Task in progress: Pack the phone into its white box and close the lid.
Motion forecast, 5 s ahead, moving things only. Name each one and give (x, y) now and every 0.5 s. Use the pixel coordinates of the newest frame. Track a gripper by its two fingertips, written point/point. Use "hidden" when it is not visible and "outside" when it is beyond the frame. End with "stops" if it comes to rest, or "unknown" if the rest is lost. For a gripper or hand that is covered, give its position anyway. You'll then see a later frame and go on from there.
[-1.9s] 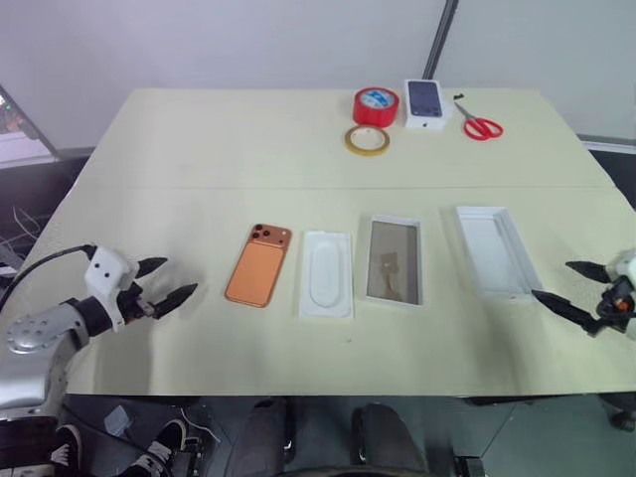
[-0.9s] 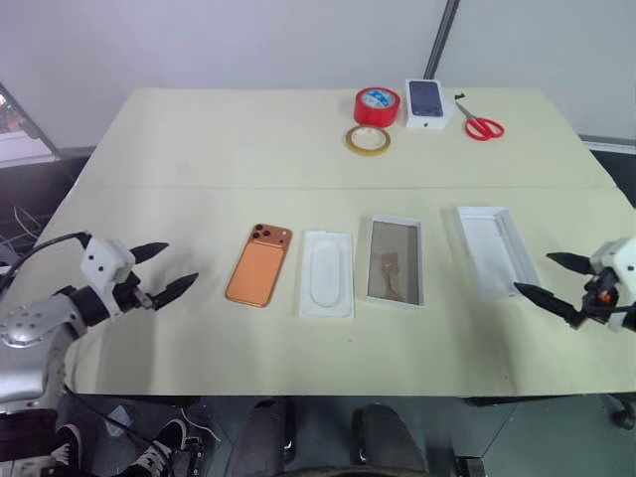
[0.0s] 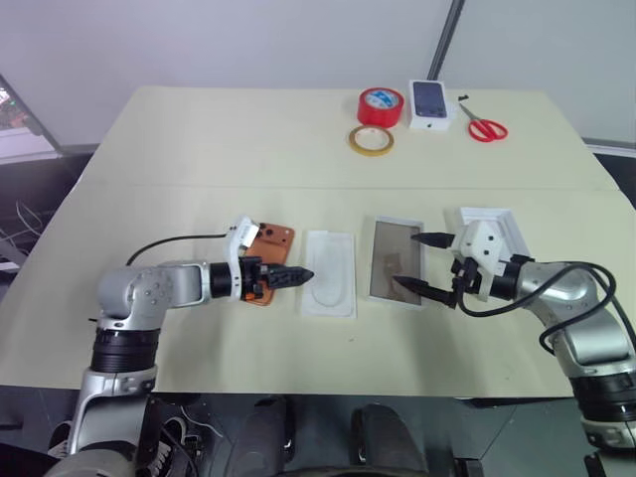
white molded insert tray: (329, 274) (329, 274) (336, 269) (323, 254) (339, 234) (350, 237) (354, 261) (356, 267) (357, 267) (354, 267) (351, 267)
white box base with brown interior: (396, 261) (396, 261) (400, 262) (400, 262) (373, 266) (358, 269) (358, 269) (357, 269) (357, 269) (354, 269) (351, 269)
left gripper: (314, 274)/(309, 276) (333, 275)/(325, 278) (319, 276)/(316, 277) (306, 261)/(303, 263) (320, 243)/(317, 246) (330, 247)/(327, 249) (337, 260)/(333, 263) (327, 251)/(321, 253) (268, 233)/(284, 238) (240, 240)/(253, 243) (232, 245)/(231, 248)
right gripper: (410, 236)/(393, 277) (411, 237)/(393, 276) (412, 236)/(392, 274) (393, 279)/(385, 325) (366, 298)/(360, 316) (381, 297)/(378, 317) (407, 273)/(402, 299) (373, 251)/(370, 260) (355, 263)/(355, 266) (341, 263)/(341, 266) (301, 243)/(301, 246)

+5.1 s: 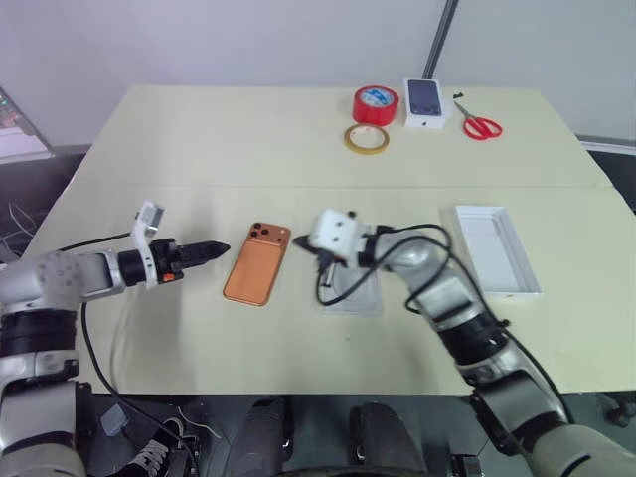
orange smartphone: (257, 263) (257, 263) (256, 260) (254, 261) (259, 246) (264, 234) (273, 229) (285, 226) (309, 231) (315, 248) (327, 256)
white molded insert tray: (351, 267) (348, 267) (348, 267) (348, 267) (348, 267) (348, 267) (346, 266) (343, 264) (326, 260) stops
white box base with brown interior: (351, 269) (348, 269) (348, 269) (348, 269) (348, 269) (348, 269) (346, 268) (343, 265) (326, 262) stops
left gripper: (231, 246)/(227, 248) (249, 258)/(242, 261) (269, 257)/(260, 260) (260, 261)/(256, 263) (264, 246)/(261, 248) (268, 233)/(265, 237) (277, 229)/(274, 232) (289, 227)/(286, 230) (312, 230)/(309, 233) (319, 247)/(315, 250) (330, 248)/(326, 252)
right gripper: (293, 240)/(293, 241) (283, 256)/(283, 259) (282, 257)/(282, 260) (284, 264)/(283, 267) (337, 302)/(340, 331) (343, 310)/(344, 332) (339, 307)/(339, 321) (337, 308)/(336, 314) (318, 285)/(315, 313) (363, 261)/(355, 293) (372, 248)/(361, 281)

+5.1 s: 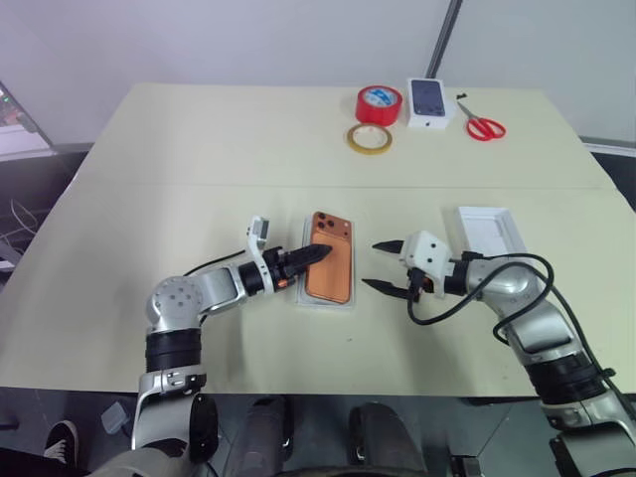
orange smartphone: (330, 257) (331, 257) (325, 261) (339, 263) (376, 267) (405, 273) (404, 273) stops
white box base with brown interior: (327, 262) (327, 262) (325, 262) (339, 264) (376, 269) (405, 275) (405, 274) stops
left gripper: (333, 247)/(328, 251) (324, 250)/(317, 255) (298, 242)/(295, 244) (302, 250)/(301, 252) (347, 265)/(346, 267) (373, 266)/(372, 268) (353, 247)/(354, 249) (325, 225)/(338, 249) (309, 230)/(319, 269) (304, 230)/(314, 279) (302, 233)/(315, 280)
right gripper: (372, 246)/(361, 279) (367, 242)/(356, 277) (366, 246)/(360, 268) (375, 253)/(375, 256) (403, 260)/(403, 263) (436, 262)/(434, 266) (450, 243)/(445, 252) (460, 230)/(450, 246) (453, 249)/(451, 256) (447, 265)/(453, 267) (455, 271)/(461, 270)

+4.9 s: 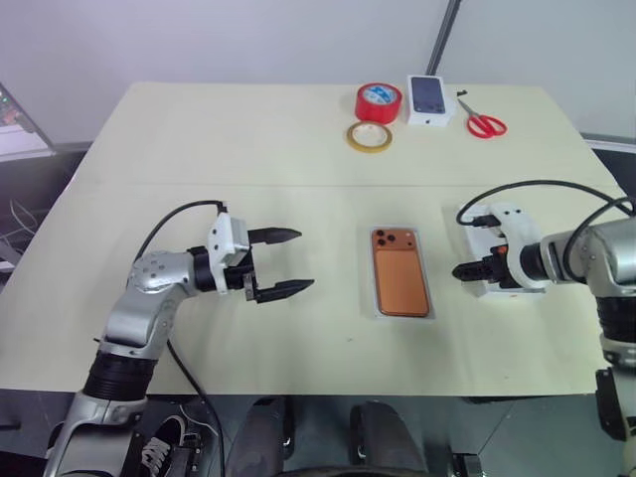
white box lid with phone picture: (501, 251) (488, 245) (423, 192) (356, 231) (344, 252) (358, 252) (380, 262) (382, 261) (396, 260) (405, 263) (410, 268)
left gripper: (302, 234)/(315, 281) (303, 231)/(316, 277) (298, 232)/(316, 269) (296, 214)/(317, 251) (314, 248)/(316, 251) (349, 258)/(350, 260) (383, 257)/(384, 259) (326, 247)/(327, 249) (362, 250)/(363, 252) (370, 253)/(371, 255) (377, 258)/(378, 260)
right gripper: (452, 272)/(459, 272) (465, 266)/(468, 259) (405, 210)/(410, 212) (353, 254)/(358, 257) (340, 272)/(346, 275) (362, 259)/(369, 264) (434, 241)/(441, 244) (431, 237)/(431, 241) (423, 236)/(423, 240) (432, 251)/(432, 254) (437, 260)/(437, 262)

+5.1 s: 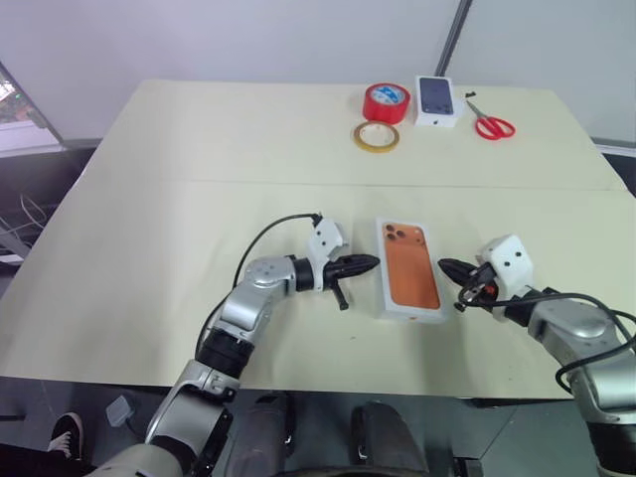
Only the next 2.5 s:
white box lid with phone picture: (411, 269) (404, 270) (403, 272) stops
left gripper: (379, 259)/(380, 261) (372, 260)/(373, 262) (377, 248)/(378, 250) (389, 248)/(390, 250) (357, 243)/(363, 251) (294, 208)/(319, 238)
right gripper: (438, 261)/(438, 263) (433, 271)/(432, 273) (429, 268)/(428, 270) (401, 284)/(400, 286) (412, 258)/(406, 265) (426, 233)/(401, 261)

